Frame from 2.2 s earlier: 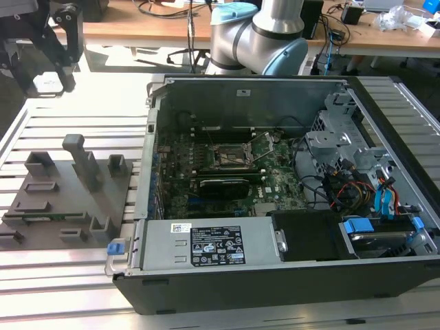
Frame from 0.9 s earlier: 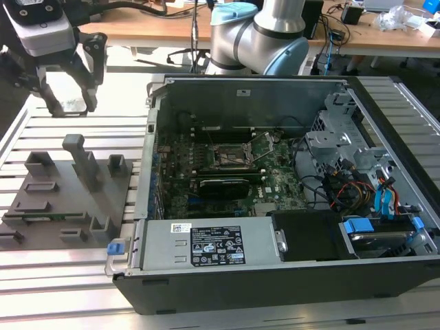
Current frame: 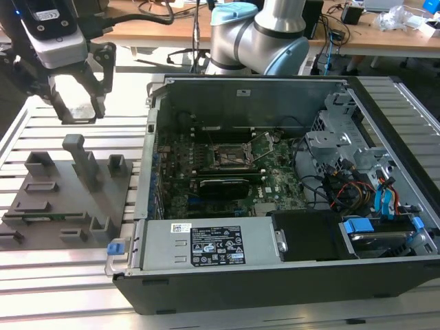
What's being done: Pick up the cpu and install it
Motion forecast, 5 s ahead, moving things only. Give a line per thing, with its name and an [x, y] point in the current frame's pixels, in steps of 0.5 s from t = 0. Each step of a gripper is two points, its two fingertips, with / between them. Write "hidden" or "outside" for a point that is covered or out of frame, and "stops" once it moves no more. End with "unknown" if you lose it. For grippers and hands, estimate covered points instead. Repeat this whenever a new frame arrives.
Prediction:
silver square CPU: [80, 113] [85, 116] [90, 119] [94, 121] [98, 124] [101, 126] [104, 129] [107, 131] [111, 134] [114, 136] [115, 137]
gripper: [100, 117]/[68, 118] [104, 120]/[73, 121] [110, 123]/[79, 124] [113, 126]/[83, 127] [117, 128]/[87, 130] [119, 130]/[89, 132] [122, 133]/[93, 134] [124, 135]/[95, 136] [128, 139]/[99, 140] [133, 142]/[104, 143] [133, 140]/[104, 142]

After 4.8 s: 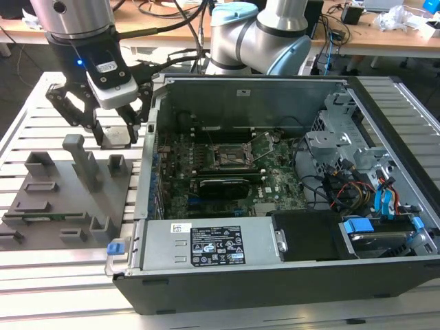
silver square CPU: [116, 138] [115, 135] [114, 130] [127, 129] [142, 129] [152, 129] [162, 129] [173, 130] [179, 130] [185, 131] [191, 131]
gripper: [133, 142]/[105, 143] [132, 137]/[103, 138] [133, 133]/[104, 135] [145, 133]/[116, 134] [161, 133]/[132, 134] [174, 133]/[146, 134] [182, 134]/[154, 135] [188, 134]/[160, 135] [195, 134]/[167, 135] [201, 135]/[173, 136] [206, 135]/[178, 136]

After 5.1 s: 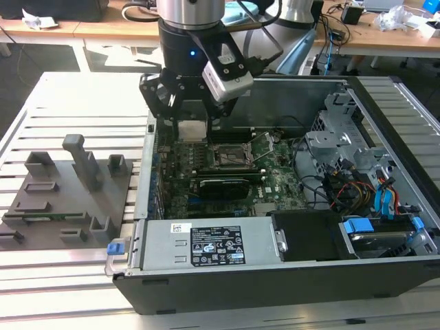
silver square CPU: [192, 131] [196, 132] [200, 133] [204, 133] [208, 134] [213, 135] [218, 135] [221, 136] [224, 136] [226, 136] [229, 134]
gripper: [207, 136]/[179, 136] [211, 136]/[183, 137] [214, 137]/[187, 137] [218, 137]/[190, 138] [222, 138]/[195, 139] [226, 139]/[199, 139] [231, 140]/[205, 141] [235, 144]/[209, 145] [238, 145]/[212, 145] [238, 141]/[212, 141] [240, 138]/[215, 139]

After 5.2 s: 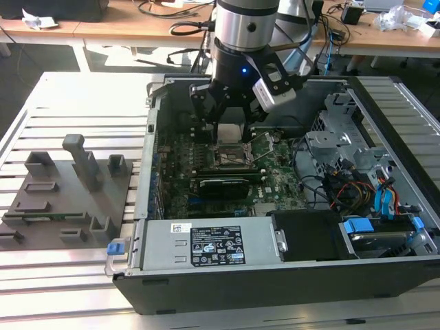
silver square CPU: [230, 133] [233, 132] [235, 131] [236, 131] [237, 132] [239, 133] stops
gripper: [241, 137]/[217, 138] [243, 135]/[220, 136] [245, 135]/[222, 135] [245, 134]/[223, 134] [247, 133]/[226, 133] [249, 135]/[227, 135] stops

